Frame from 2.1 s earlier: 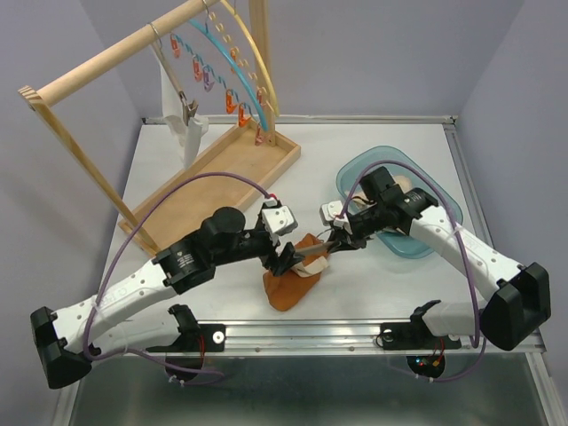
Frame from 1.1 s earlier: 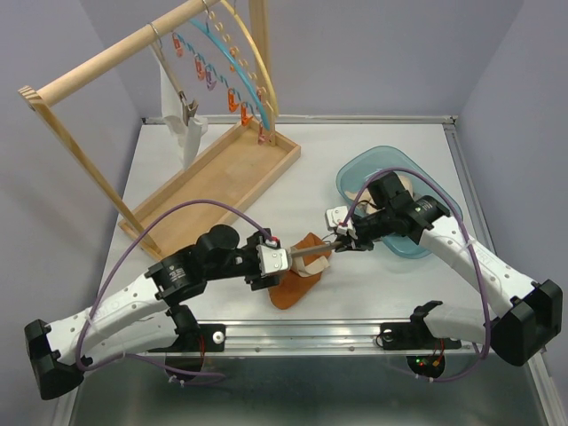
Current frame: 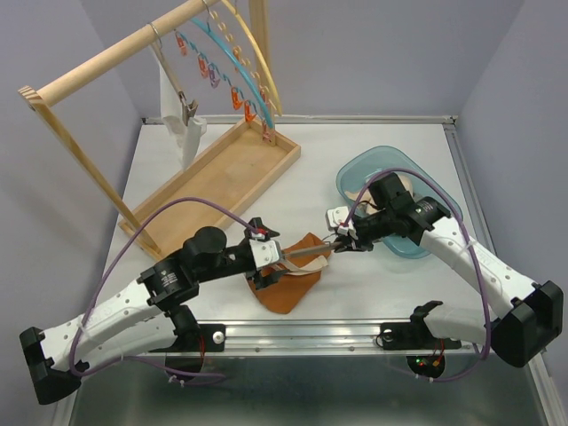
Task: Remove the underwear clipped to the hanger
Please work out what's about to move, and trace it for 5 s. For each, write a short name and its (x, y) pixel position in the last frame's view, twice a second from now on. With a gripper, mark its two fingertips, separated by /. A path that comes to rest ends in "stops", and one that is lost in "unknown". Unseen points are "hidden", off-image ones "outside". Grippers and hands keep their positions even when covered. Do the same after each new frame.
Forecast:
wooden clip hanger: (308, 250) (308, 250) (308, 250) (308, 250) (320, 242) (311, 232) (286, 217) (254, 199) (219, 179) (166, 169) (145, 159)
robot's left gripper: (280, 236)/(289, 270) (298, 237)/(305, 263) (310, 248)/(313, 260) (308, 254)/(309, 256) (302, 255)/(303, 257) (288, 257)/(290, 260) (272, 252)/(274, 254) (249, 248)/(251, 250) (230, 207)/(233, 209) (179, 195)/(182, 195) (156, 187)/(160, 186)
robot's right gripper: (333, 251)/(333, 247) (334, 251)/(333, 247) (333, 251)/(333, 247) (334, 251)/(333, 247) (341, 251)/(340, 215) (367, 211)/(387, 178) (364, 204)/(391, 182) stops

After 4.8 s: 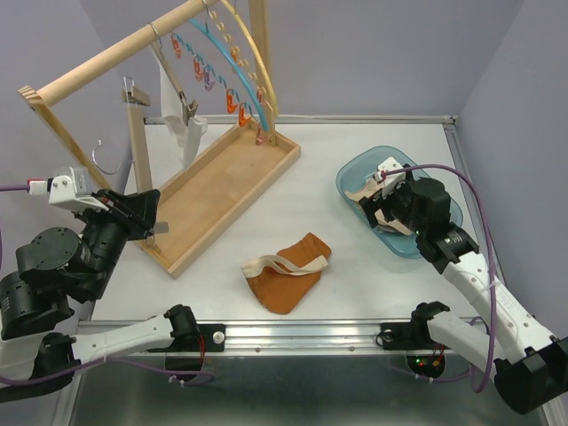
wooden clip hanger: (141, 162) (150, 153) (155, 142) (158, 124) (152, 103) (137, 94) (130, 93) (128, 96) (126, 93) (124, 85) (121, 81)
robot's left gripper: (157, 189)/(160, 189) (170, 180)/(174, 179) (172, 170)/(176, 169) (171, 152)/(175, 151) (167, 135)/(171, 133) (145, 120)/(149, 118) (143, 119)/(146, 117) (141, 126)/(145, 124) (139, 119)/(142, 117) (139, 108)/(143, 106) (133, 110)/(142, 104)

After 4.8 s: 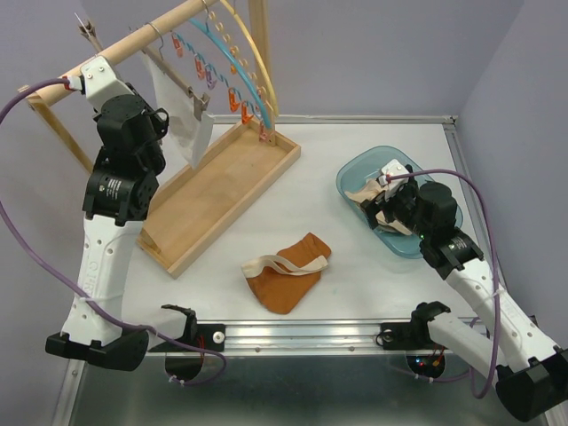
orange underwear: (287, 275) (287, 275) (287, 275) (287, 275) (287, 275) (287, 275) (287, 275) (286, 275) (286, 278) (308, 271) (350, 236)
wooden clip hanger: (122, 80) (118, 83) (114, 86) (113, 93) (117, 100) (123, 101) (119, 107) (113, 111) (110, 112) (116, 110) (120, 108)
robot's left gripper: (135, 110)/(143, 105) (132, 109)/(137, 105) (124, 101)/(128, 98) (127, 110)/(135, 102) (114, 119)/(141, 95) (120, 129)/(150, 113) (152, 174)/(185, 181) (185, 205)/(213, 221) (194, 212)/(220, 226) stops
robot's right gripper: (359, 202)/(386, 180) (359, 202)/(385, 180) (359, 202)/(386, 179) (359, 202)/(387, 179) (359, 202)/(386, 179) (351, 226)/(367, 195) (334, 287)/(324, 256) (320, 291)/(306, 262) (311, 287)/(308, 279) (320, 263)/(320, 263) (375, 200)/(375, 200)

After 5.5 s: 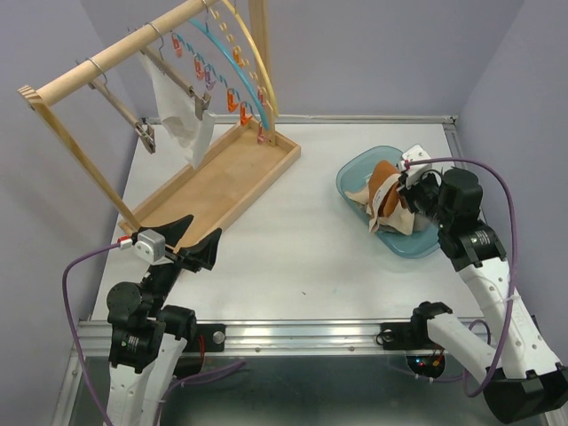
orange underwear: (385, 193) (399, 177) (393, 195) stops
robot's left gripper: (193, 214)/(220, 226) (193, 214)/(220, 226) (193, 214)/(220, 226) (198, 212)/(226, 223) (204, 208)/(229, 216) (201, 197)/(226, 205) (204, 190)/(229, 196) (191, 168)/(219, 173) (184, 97)/(212, 100) (183, 51)/(220, 38) (167, 62)/(205, 44)
robot's right gripper: (401, 180)/(401, 180) (421, 168)/(421, 168) (397, 196)/(412, 185) (391, 199)/(416, 179) (366, 215)/(382, 189) (362, 224)/(375, 199) (360, 219)/(372, 195) (332, 193)/(341, 167) (332, 212)/(342, 189) stops

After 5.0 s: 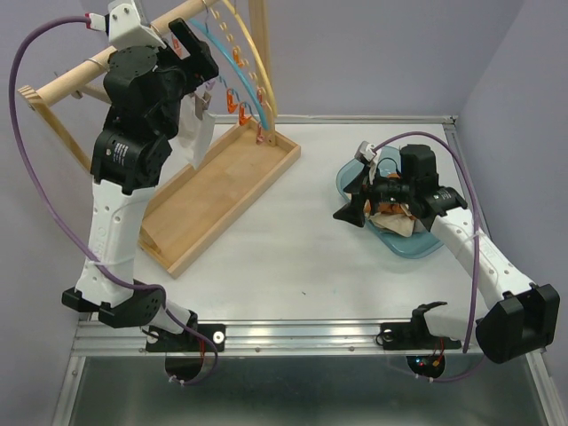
wooden clip hanger: (172, 75) (172, 75) (172, 75) (171, 74) (168, 70) (168, 72) (172, 82) (176, 91) (178, 102) (182, 116) (193, 145)
white underwear: (183, 115) (183, 115) (183, 115) (181, 115) (181, 109) (185, 108) (193, 114) (200, 121) (197, 131) (208, 143) (212, 167)
robot's left gripper: (167, 62)/(205, 44) (166, 73)/(202, 56) (166, 81)/(191, 69) (168, 77)/(183, 70) (174, 73)/(178, 72) (163, 69)/(167, 67) (172, 79)/(176, 78) (177, 97)/(181, 96) (177, 110)/(181, 109) (179, 123)/(183, 122) (188, 156)/(192, 157)

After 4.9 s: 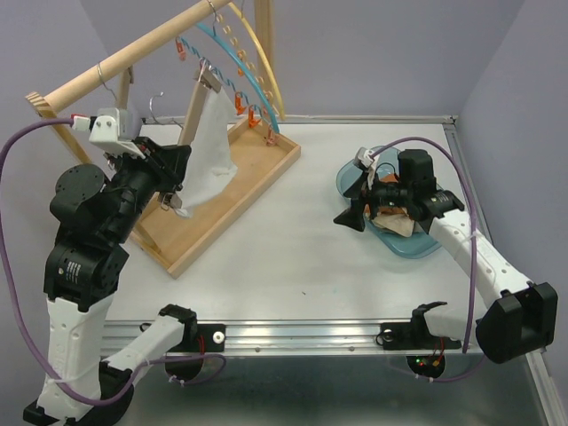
wooden clip hanger: (120, 114) (121, 114) (124, 113) (128, 108) (128, 109) (131, 113) (121, 115) (117, 115) (125, 115) (130, 112) (130, 109)
wooden clip hanger: (187, 134) (213, 189) (247, 209) (276, 224) (293, 234) (295, 236) (296, 236) (296, 237) (298, 239) (302, 238) (309, 238)
white underwear: (207, 155) (233, 210) (260, 229) (280, 244) (291, 253) (292, 254) (293, 255) (290, 257) (277, 267) (259, 276) (262, 276)
robot's left gripper: (185, 145)/(189, 145) (208, 197)/(211, 199) (244, 210)/(246, 213) (275, 227)/(277, 230) (285, 237)/(286, 240) (287, 237)/(288, 240) (288, 237)/(289, 241) (288, 238)/(289, 242) (289, 240)/(290, 243) (293, 241)/(294, 245) (303, 239)/(304, 242)
robot's right gripper: (333, 219)/(342, 195) (340, 223)/(349, 192) (353, 237)/(360, 200) (354, 248)/(351, 210) (348, 243)/(342, 207) (343, 244)/(335, 211) (341, 243)/(335, 214) (339, 237)/(335, 221) (338, 235)/(336, 224) (340, 246)/(332, 217) (326, 251)/(320, 232)

